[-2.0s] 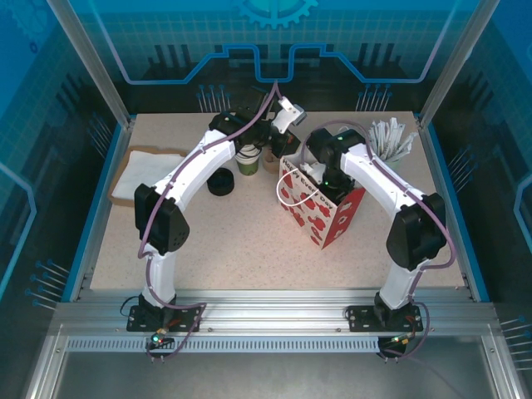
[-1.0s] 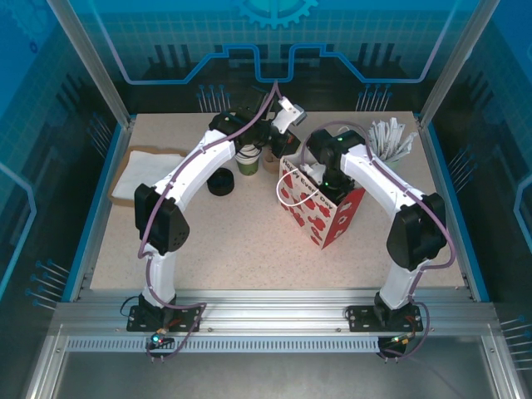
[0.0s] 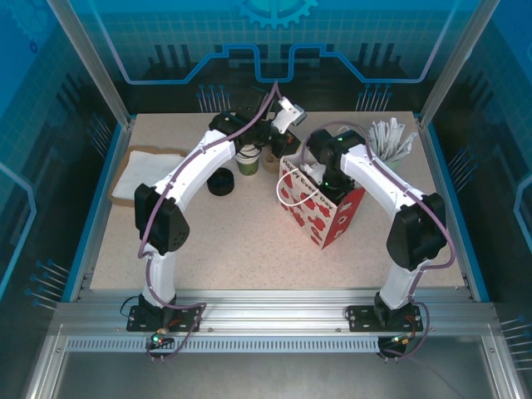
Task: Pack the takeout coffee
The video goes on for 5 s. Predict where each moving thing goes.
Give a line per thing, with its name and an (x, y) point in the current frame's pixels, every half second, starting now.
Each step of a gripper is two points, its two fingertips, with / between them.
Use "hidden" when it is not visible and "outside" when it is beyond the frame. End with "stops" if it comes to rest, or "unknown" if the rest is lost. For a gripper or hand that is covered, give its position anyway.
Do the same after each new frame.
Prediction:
red and white paper bag: (321, 196) (321, 196) (321, 196) (321, 196) (321, 196) (320, 195) (320, 195) (316, 192) (313, 190) stops
robot's left gripper: (299, 147)/(299, 147) (299, 147)/(299, 147) (299, 147)/(299, 147) (299, 147)/(299, 148) (299, 148)/(299, 148) (299, 148)/(299, 148) (299, 148)/(299, 148) (299, 148)/(299, 148) (294, 145)/(294, 145) (286, 143)/(287, 143) (279, 131)/(293, 139)
robot's right gripper: (321, 211)/(334, 201) (321, 211)/(334, 201) (320, 212)/(334, 202) (320, 212)/(334, 203) (321, 211)/(335, 200) (320, 207)/(339, 193) (319, 200)/(339, 185) (319, 190)/(341, 175) (325, 181)/(348, 165) (343, 159)/(370, 149) (382, 142)/(407, 141)

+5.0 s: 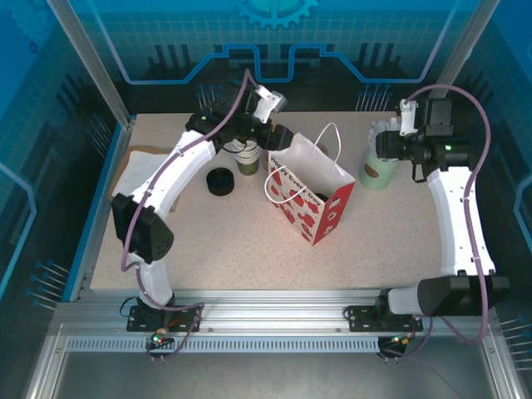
paper-wrapped straw: hidden hidden (393, 150) (392, 149) (390, 146) (390, 143) (389, 137) (379, 133) (347, 144) (315, 154) (296, 160)
robot's left gripper: (279, 131)/(293, 138) (268, 122)/(283, 132) (265, 127)/(280, 137) (265, 129)/(280, 139) (261, 134)/(275, 144) (259, 135)/(274, 146) (255, 138)/(270, 148) (247, 144)/(264, 152) (232, 147)/(251, 152) (223, 151)/(241, 155) (205, 155)/(224, 156)
robot's right gripper: (383, 143)/(407, 142) (394, 150)/(406, 151) (393, 155)/(401, 156) (395, 155)/(395, 155) (401, 140)/(402, 140) (404, 142)/(404, 142) (416, 124)/(416, 124) (397, 136)/(398, 136) (341, 144)/(341, 144) (319, 154)/(320, 153) (292, 166)/(304, 158)

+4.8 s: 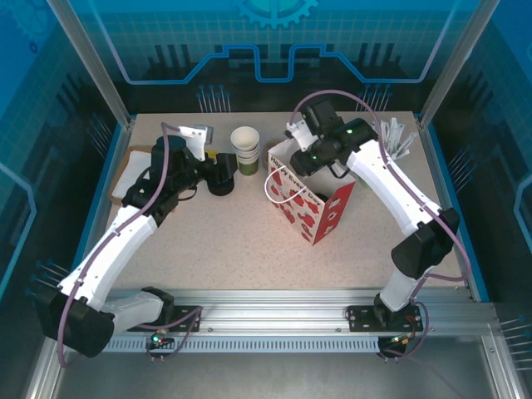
white paper napkin: (149, 177) (149, 177) (149, 177) (149, 177) (150, 177) (152, 176) (152, 176) (151, 174) (146, 167) (168, 150) (209, 130)
robot's left gripper: (216, 153)/(235, 156) (177, 154)/(197, 150) (138, 176)/(158, 165) (132, 185)/(152, 173) (140, 184)/(159, 177) (144, 184)/(156, 179) (146, 181)/(153, 178) (146, 175)/(149, 174) (145, 166)/(146, 166) (135, 150)/(135, 150) (177, 130)/(177, 130)
robot's right gripper: (297, 166)/(303, 162) (295, 156)/(310, 144) (258, 199)/(271, 180) (258, 207)/(270, 187) (257, 206)/(269, 186) (256, 207)/(268, 186) (255, 208)/(267, 188) (254, 209)/(266, 189) (254, 210)/(265, 190) (254, 210)/(265, 190) (261, 206)/(274, 186)

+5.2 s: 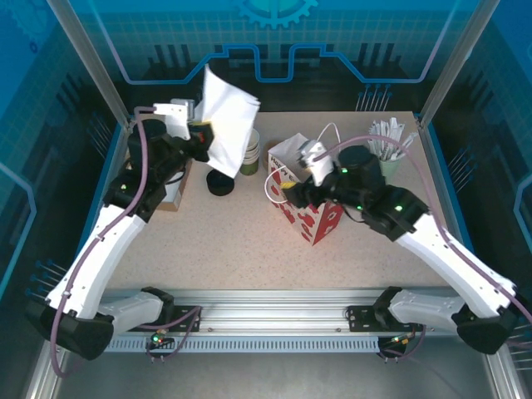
white paper napkin: (225, 121) (282, 111) (309, 136) (313, 142) (316, 148) (321, 147) (323, 146) (327, 160) (322, 160) (316, 163) (309, 167)
robot's left gripper: (210, 124)/(210, 124) (268, 109)/(268, 109) (302, 134)/(302, 134) (311, 135)/(311, 135) (312, 145)/(312, 145) (315, 147)/(315, 147) (320, 142)/(320, 142) (315, 150)/(312, 160) (303, 130)/(303, 154) (276, 132)/(289, 151) (260, 145)/(277, 156)
robot's right gripper: (284, 184)/(301, 165) (350, 169)/(375, 158) (364, 184)/(391, 173) (366, 185)/(393, 174) (365, 184)/(392, 174) (362, 184)/(389, 174) (359, 186)/(385, 175) (355, 185)/(380, 174) (346, 168)/(371, 160) (344, 160)/(347, 159) (324, 175)/(325, 174)

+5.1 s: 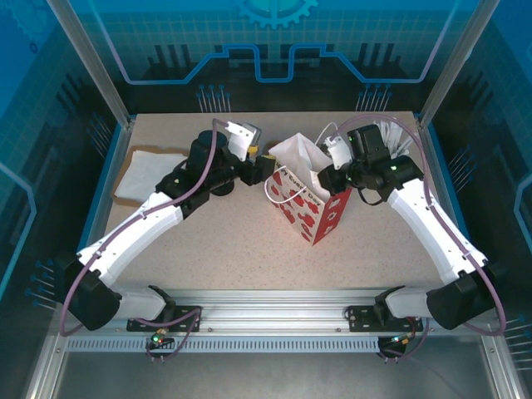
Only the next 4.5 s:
robot's left gripper: (257, 148)/(274, 159) (244, 151)/(263, 159) (199, 166)/(223, 167) (156, 175)/(187, 169) (151, 191)/(181, 186) (161, 190)/(190, 187) (172, 189)/(199, 188) (172, 185)/(199, 184) stops
robot's right gripper: (321, 178)/(323, 177) (316, 175)/(330, 167) (359, 157)/(387, 150) (376, 172)/(411, 173) (362, 198)/(392, 201) (354, 189)/(384, 189) (347, 189)/(375, 187) (346, 185)/(374, 182) stops

